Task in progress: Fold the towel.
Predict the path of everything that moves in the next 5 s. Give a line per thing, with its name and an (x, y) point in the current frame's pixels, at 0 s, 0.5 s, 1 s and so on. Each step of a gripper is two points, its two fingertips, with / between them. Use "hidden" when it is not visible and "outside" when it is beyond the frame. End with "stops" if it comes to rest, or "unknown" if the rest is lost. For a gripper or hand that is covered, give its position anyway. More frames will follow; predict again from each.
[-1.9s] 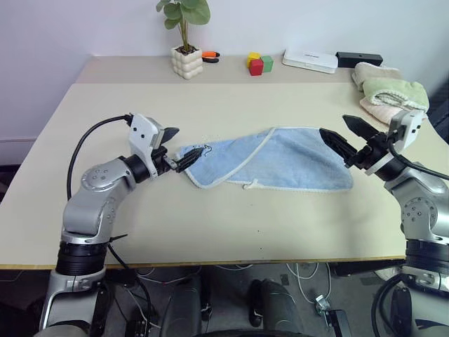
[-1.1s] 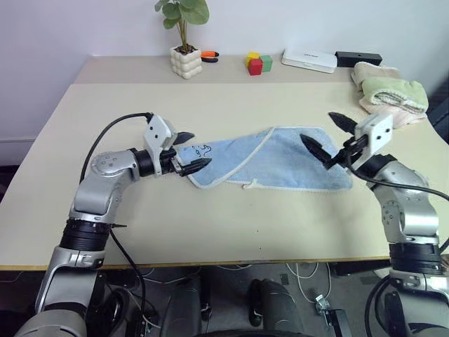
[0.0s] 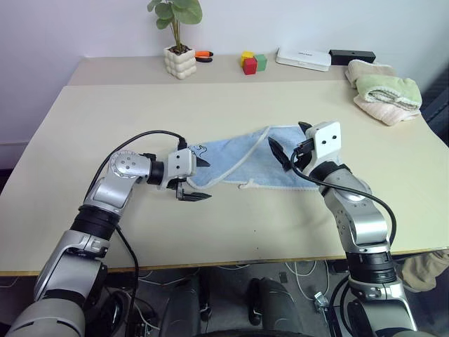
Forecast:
light blue towel: (269, 159) (269, 159) (265, 158) (257, 163) (241, 178) (234, 181) (232, 183) (247, 170) (248, 140) (237, 87) (239, 136)
left gripper: (210, 165)/(212, 196) (213, 186)/(213, 189) (198, 174)/(199, 178) (187, 193)/(188, 197) (182, 229)/(184, 233) (183, 236)/(184, 241) (186, 241)/(188, 245) (179, 201)/(182, 204) (162, 123)/(164, 126) (152, 41)/(154, 44) (150, 133)/(152, 136)
right gripper: (268, 137)/(298, 122) (270, 135)/(301, 120) (274, 133)/(304, 118) (297, 137)/(325, 115) (292, 134)/(313, 117) (280, 139)/(280, 118) (271, 137)/(267, 126) (292, 115)/(290, 111) (314, 97)/(313, 94) (317, 58)/(317, 55) (316, 150)/(316, 147)

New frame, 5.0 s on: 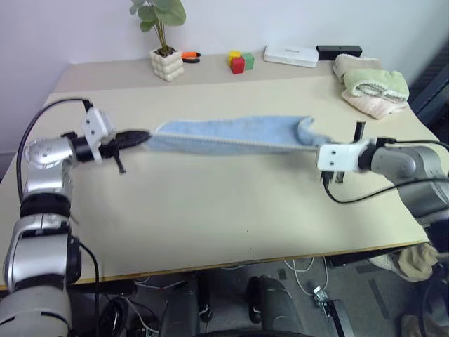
light blue towel: (239, 136) (240, 154) (240, 154) (241, 157) (242, 173) (241, 170) (240, 166) stops
left gripper: (150, 133)/(152, 136) (154, 171)/(156, 174) (155, 170)/(157, 173) (155, 176)/(157, 180) (149, 195)/(151, 199) (156, 168)/(157, 171) (162, 143)/(164, 147) (163, 144)/(166, 147) (155, 133)/(170, 153) (149, 124)/(166, 141) (165, 133)/(174, 140)
right gripper: (316, 150)/(316, 147) (316, 181)/(316, 178) (314, 179)/(314, 176) (318, 184)/(317, 181) (330, 200)/(328, 197) (323, 176)/(322, 173) (315, 157)/(314, 154) (311, 151)/(311, 148) (311, 149)/(313, 128) (318, 144)/(321, 123) (309, 145)/(312, 137)

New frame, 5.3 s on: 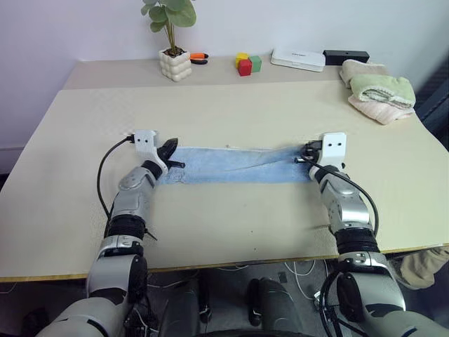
light blue towel: (243, 164) (243, 164) (243, 164) (243, 164) (244, 164) (263, 166) (258, 165) (247, 166) (240, 167) (239, 168) (236, 169)
left gripper: (175, 138)/(178, 139) (156, 129)/(171, 132) (171, 133)/(186, 153) (185, 142)/(196, 168) (187, 146)/(199, 172) (184, 143)/(197, 169) (182, 140)/(195, 166) (179, 141)/(193, 168) (177, 142)/(192, 168) (172, 144)/(188, 165) (160, 160)/(176, 163)
right gripper: (304, 146)/(307, 145) (320, 139)/(341, 141) (338, 158)/(344, 164) (325, 162)/(332, 180) (321, 164)/(325, 173) (346, 169)/(348, 172) (309, 154)/(312, 153) (262, 170)/(266, 164) (246, 162)/(252, 154) (259, 130)/(267, 126) (256, 154)/(263, 150)

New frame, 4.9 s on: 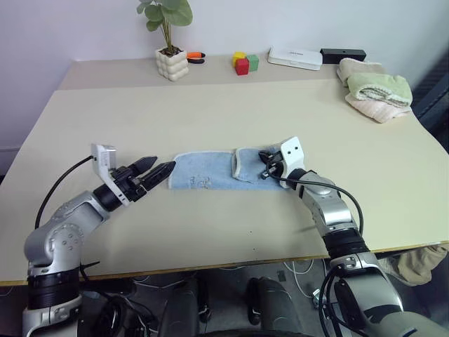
light blue towel: (236, 169) (236, 169) (238, 169) (241, 168) (243, 166) (255, 160) (271, 163) (266, 163) (264, 162) (262, 162) (257, 164)
left gripper: (158, 157)/(176, 161) (170, 171)/(174, 171) (173, 191)/(179, 169) (176, 175)/(181, 157) (189, 150)/(192, 148) (251, 138)/(254, 137) (301, 165)/(305, 168) (292, 161)/(307, 171) (279, 144)/(298, 156) (250, 99)/(257, 97) (257, 133)/(261, 132)
right gripper: (259, 152)/(262, 151) (246, 159)/(268, 144) (253, 136)/(277, 117) (268, 146)/(290, 123) (299, 167)/(318, 139) (306, 172)/(326, 145) (319, 172)/(344, 146) (320, 163)/(346, 137) (320, 145)/(346, 124) (304, 121)/(318, 119) (276, 137)/(279, 136)

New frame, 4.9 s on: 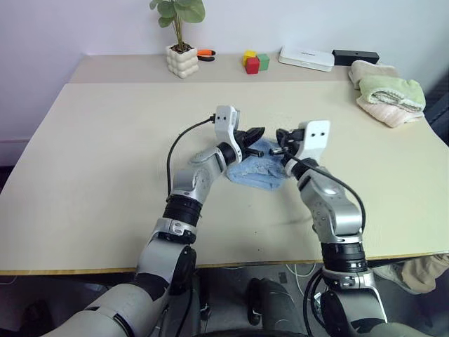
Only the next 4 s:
light blue towel: (258, 164) (254, 165) (252, 163) (252, 163) (266, 159) (343, 138) (359, 149) (375, 160) (381, 165)
left gripper: (261, 128)/(265, 128) (242, 144)/(247, 144) (230, 135)/(241, 140) (210, 131)/(227, 147) (200, 133)/(216, 154) (213, 126)/(229, 145) (214, 132)/(229, 153) (216, 137)/(229, 161) (216, 140)/(229, 164)
right gripper: (276, 131)/(280, 129) (273, 155)/(280, 153) (274, 143)/(296, 144) (267, 151)/(287, 154) (279, 158)/(284, 160) (360, 138)/(363, 136) (379, 153)/(382, 155) (398, 168)/(401, 173) (412, 167)/(418, 181)

